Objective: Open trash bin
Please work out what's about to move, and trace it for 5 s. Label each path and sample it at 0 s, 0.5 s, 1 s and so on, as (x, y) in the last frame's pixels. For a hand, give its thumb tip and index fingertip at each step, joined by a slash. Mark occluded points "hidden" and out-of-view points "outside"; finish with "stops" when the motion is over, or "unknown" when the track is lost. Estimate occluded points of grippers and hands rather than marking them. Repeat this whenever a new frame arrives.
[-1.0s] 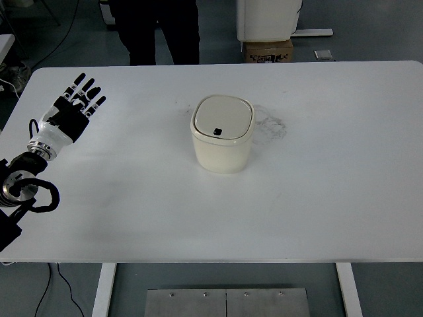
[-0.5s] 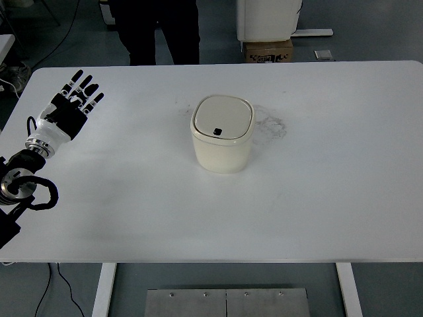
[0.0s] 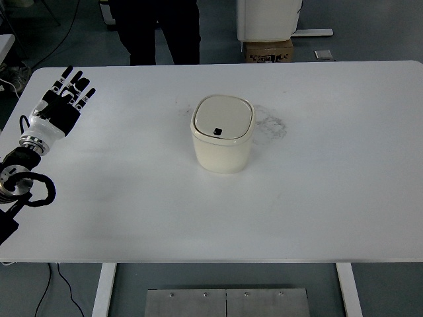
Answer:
black and white robot hand: (89, 79)/(71, 66) (84, 71)/(67, 59) (113, 67)/(95, 46) (167, 88)/(160, 48) (182, 126)/(204, 73) (176, 148)/(222, 101) (180, 161)/(229, 118) (177, 163)/(228, 122) (179, 167)/(229, 128) (180, 170)/(230, 130) (182, 170)/(233, 130)

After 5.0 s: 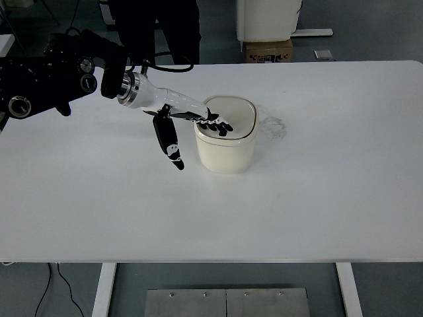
cream trash bin: (227, 134) (227, 134) (228, 134) (229, 134) (229, 134) (229, 130) (229, 123) stops
black and white robot hand: (182, 170)/(233, 130) (182, 170)/(233, 131) (183, 171)/(234, 133) (184, 172)/(235, 133) (185, 169)/(235, 130) (185, 124)/(228, 77) (170, 62)/(205, 10) (118, 51)/(128, 3) (82, 53)/(65, 36) (62, 81)/(43, 68) (63, 91)/(44, 79)

